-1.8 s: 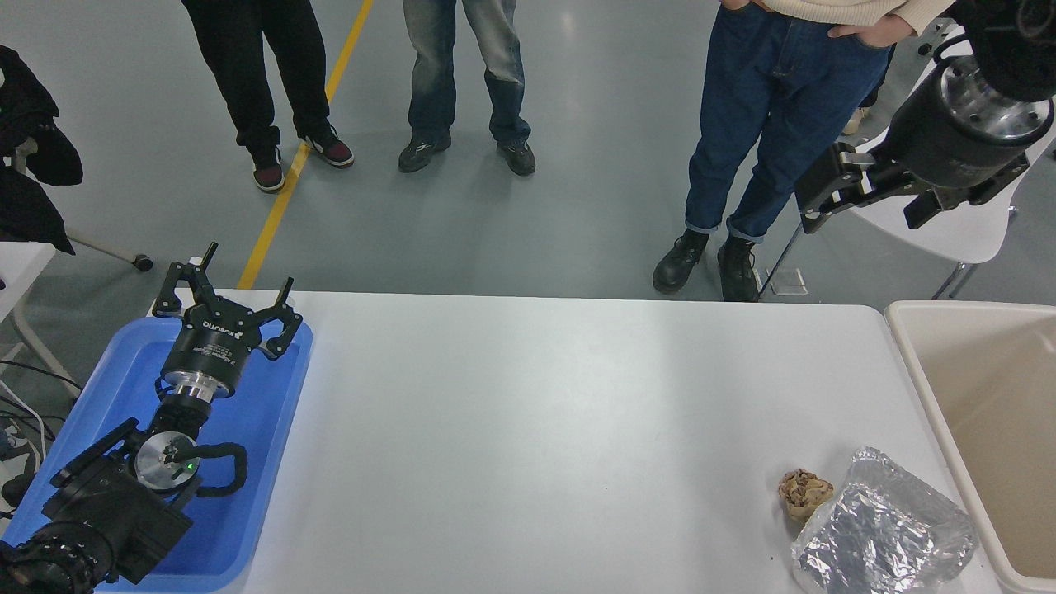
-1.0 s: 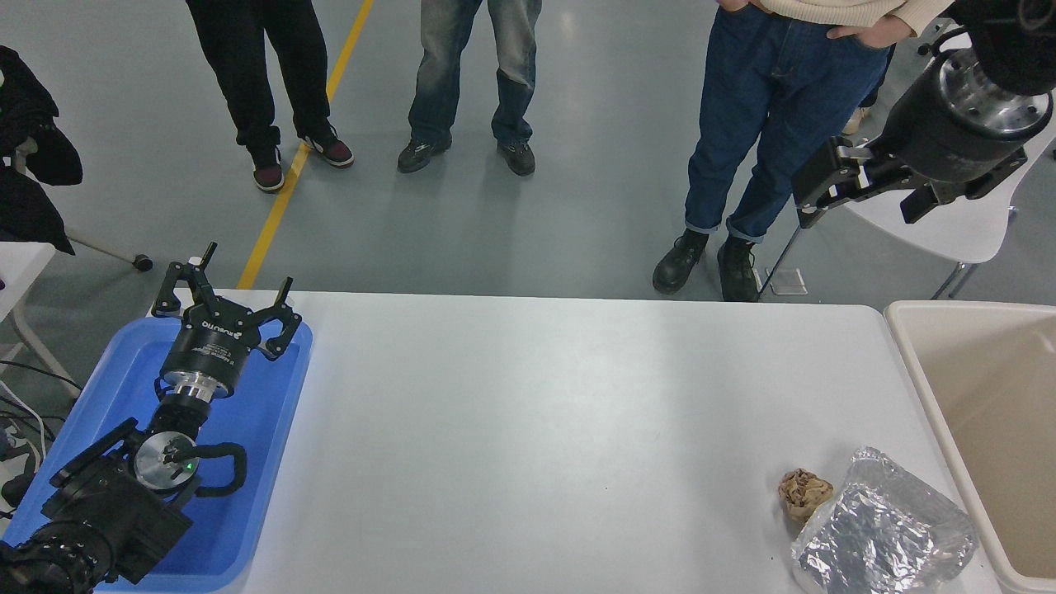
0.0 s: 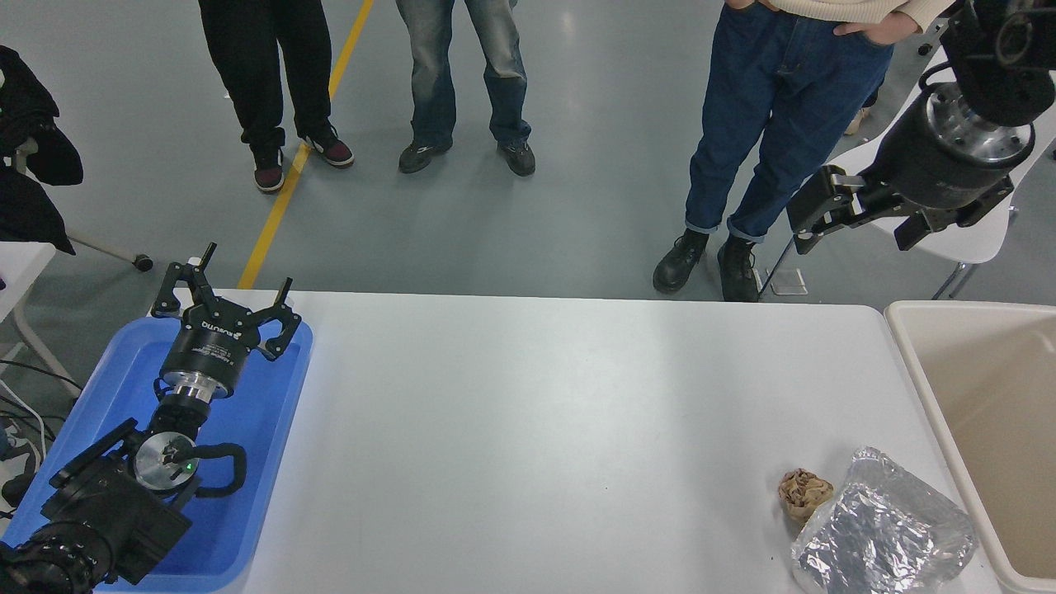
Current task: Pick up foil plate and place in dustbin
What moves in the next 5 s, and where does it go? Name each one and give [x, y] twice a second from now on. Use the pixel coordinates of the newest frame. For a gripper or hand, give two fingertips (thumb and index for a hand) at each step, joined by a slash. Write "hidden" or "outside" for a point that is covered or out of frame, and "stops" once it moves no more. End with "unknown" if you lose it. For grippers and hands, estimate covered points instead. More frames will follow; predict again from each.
crumpled foil plate: [883, 530] [883, 530] [883, 530] [883, 530] [883, 530] [883, 530] [883, 530] [883, 530] [882, 530] [888, 527] [938, 469]
left hand: [757, 0]/[741, 8] outside outside [799, 12]/[767, 17] [792, 14]/[762, 21] stops
right hand: [835, 31]/[870, 40] [848, 25]/[883, 36] [855, 28]/[891, 41] [864, 36]/[901, 44] [861, 35]/[896, 43] stops
robot's right gripper: [811, 248]/[904, 243] [828, 273]/[920, 274] [879, 375]/[963, 396] [943, 463]/[1034, 507] [932, 513]/[1015, 564] [918, 538]/[994, 589] [927, 573]/outside [919, 584]/outside outside outside [1012, 538]/[1012, 538]

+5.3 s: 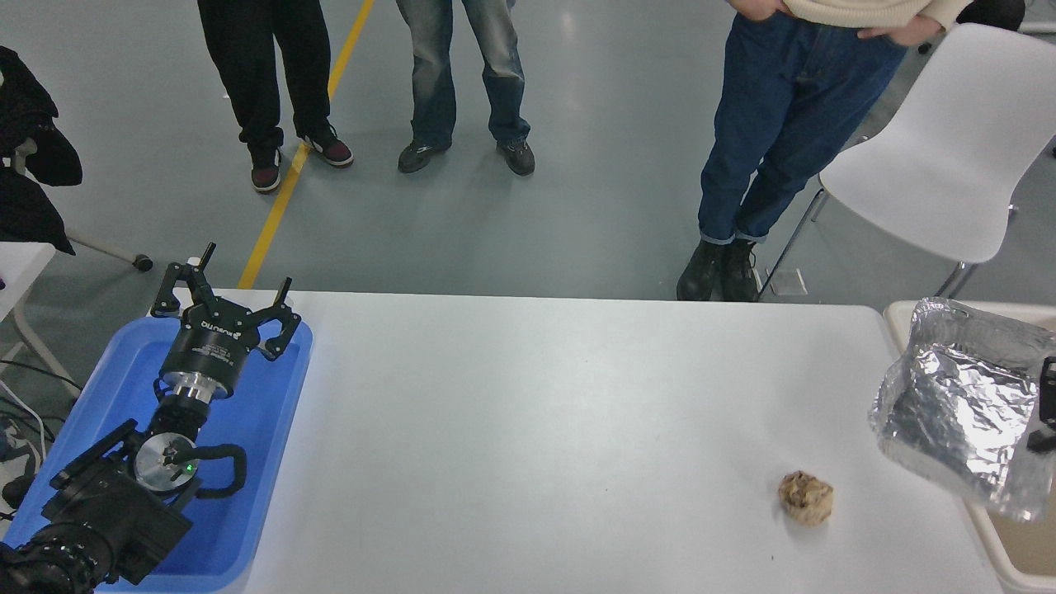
crumpled foil plate: [967, 408] [998, 289] [1014, 250] [1038, 279] [1048, 332] [1054, 359] [1054, 391] [1054, 408] hidden hidden hidden
robot's right gripper: [1045, 444]/[1045, 444] outside outside outside outside outside outside outside outside outside [1044, 439]/outside

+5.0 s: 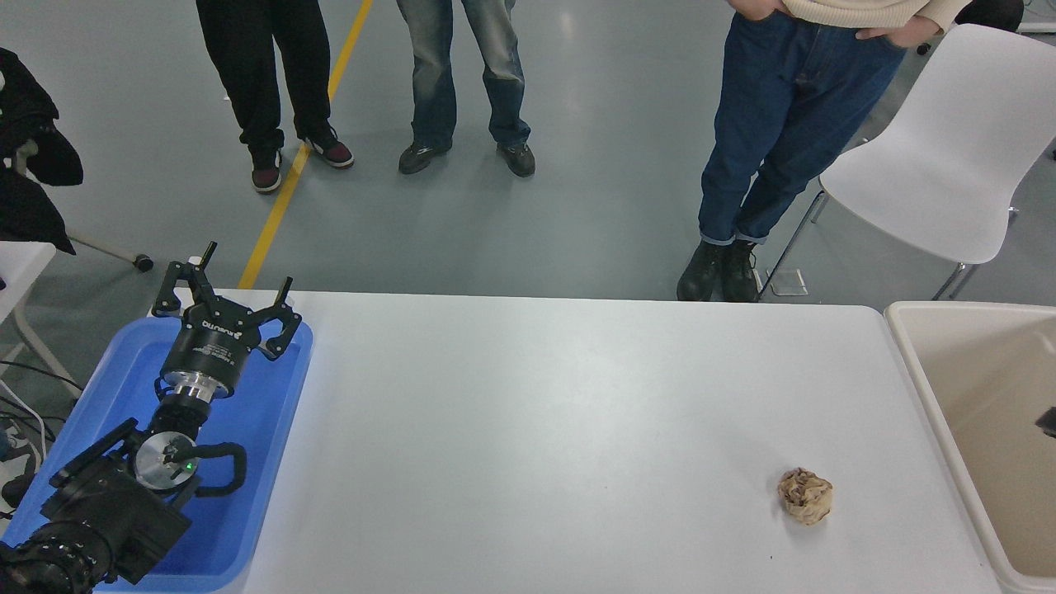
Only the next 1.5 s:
robot's right gripper: [1042, 440]/outside [947, 456]/[1026, 497] [871, 406]/[956, 424] [810, 280]/[900, 280]

